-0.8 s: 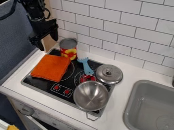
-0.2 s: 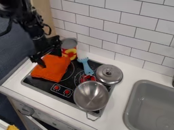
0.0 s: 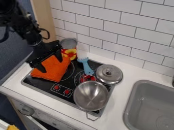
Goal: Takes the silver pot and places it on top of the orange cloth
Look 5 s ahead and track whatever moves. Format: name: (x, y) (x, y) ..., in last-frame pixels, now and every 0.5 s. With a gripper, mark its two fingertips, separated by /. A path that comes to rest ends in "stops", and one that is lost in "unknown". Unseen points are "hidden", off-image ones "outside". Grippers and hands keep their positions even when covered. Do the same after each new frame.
silver pot: (91, 96) (91, 96) (91, 96) (91, 96) (90, 96) (88, 94) (75, 76) (59, 59) (52, 58) (49, 60) (47, 60)
black robot gripper: (45, 72)/(61, 62) (49, 85)/(66, 75) (57, 101)/(76, 95) (64, 102)/(77, 98) (72, 104)/(78, 101) (72, 101)/(75, 99) (61, 86)/(64, 83) (47, 70)/(50, 67) (42, 70)/(45, 66) (40, 72)/(43, 67) (35, 73)/(44, 63)

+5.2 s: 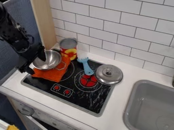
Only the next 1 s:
black robot gripper: (33, 74)/(44, 61) (30, 63)/(45, 53) (34, 55)/(51, 47)

